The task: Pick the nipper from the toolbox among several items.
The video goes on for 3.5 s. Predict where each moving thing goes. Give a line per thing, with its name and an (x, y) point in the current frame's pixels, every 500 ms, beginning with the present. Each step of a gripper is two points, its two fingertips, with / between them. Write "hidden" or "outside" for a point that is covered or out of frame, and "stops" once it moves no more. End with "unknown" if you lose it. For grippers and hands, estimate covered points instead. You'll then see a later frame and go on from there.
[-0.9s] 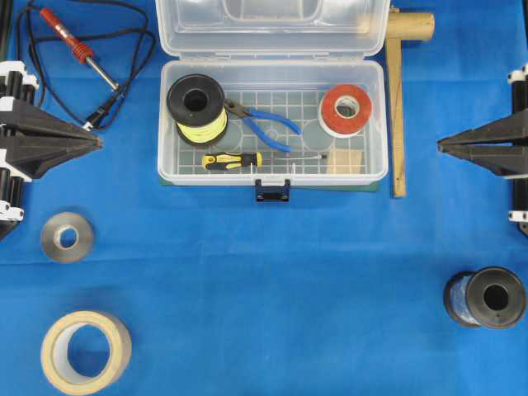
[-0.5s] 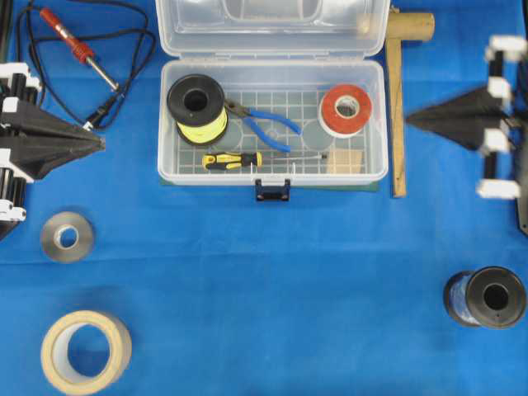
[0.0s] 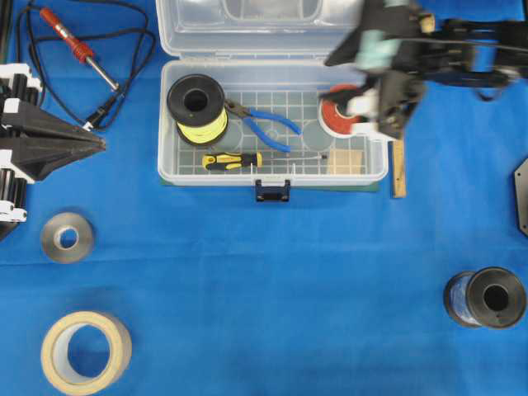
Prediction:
blue-handled nipper: (261, 124) (261, 124) (261, 124) (260, 120) (260, 174) (259, 228) (262, 258) (264, 261)
robot's right gripper: (319, 105)/(330, 63) (272, 120)/(282, 75) (269, 135)/(280, 96) (270, 117)/(273, 107) (278, 80)/(282, 67) (280, 211)/(280, 196) (280, 265)/(281, 253) (286, 281)/(291, 239)

